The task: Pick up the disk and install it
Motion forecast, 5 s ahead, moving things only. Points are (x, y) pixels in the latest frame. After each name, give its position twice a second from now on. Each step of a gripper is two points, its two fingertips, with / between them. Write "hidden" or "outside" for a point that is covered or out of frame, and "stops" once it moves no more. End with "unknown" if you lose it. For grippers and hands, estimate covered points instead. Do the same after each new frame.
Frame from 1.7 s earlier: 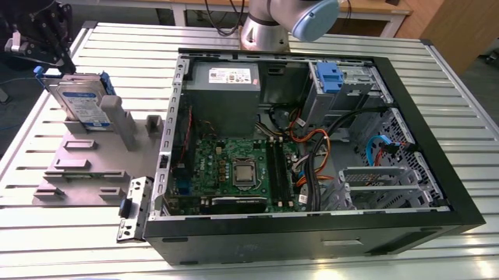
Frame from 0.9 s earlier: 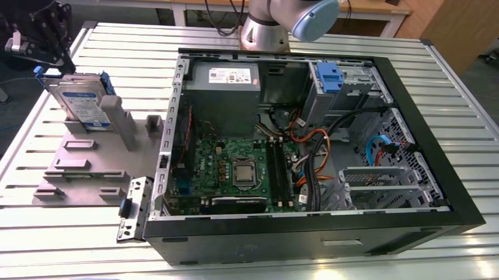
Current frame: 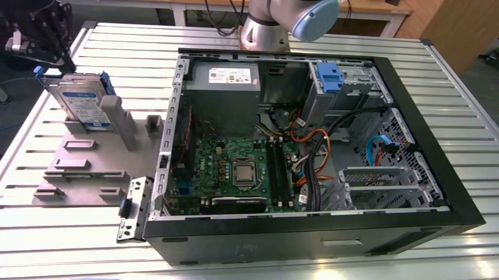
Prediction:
gripper: (73, 83)/(73, 84) (74, 84)/(74, 84) (74, 83)/(73, 83) (73, 84)/(73, 84) (73, 84)/(72, 84) (73, 83)/(72, 85) (75, 80)/(70, 88) (77, 75)/(66, 92) stops

